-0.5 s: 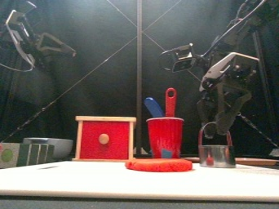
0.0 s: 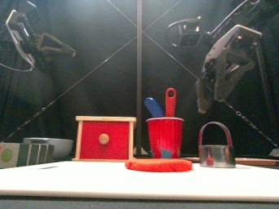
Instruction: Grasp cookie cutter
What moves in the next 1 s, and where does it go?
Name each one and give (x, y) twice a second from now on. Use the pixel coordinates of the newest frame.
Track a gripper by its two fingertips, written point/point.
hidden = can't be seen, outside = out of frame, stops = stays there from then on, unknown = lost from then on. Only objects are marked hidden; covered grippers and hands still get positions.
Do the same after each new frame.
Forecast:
left gripper: (75, 53)/(74, 56) (76, 61)/(74, 64) (77, 60)/(75, 63)
right gripper: (202, 113)/(219, 101) (208, 73)/(206, 71) (211, 79)/(208, 76)

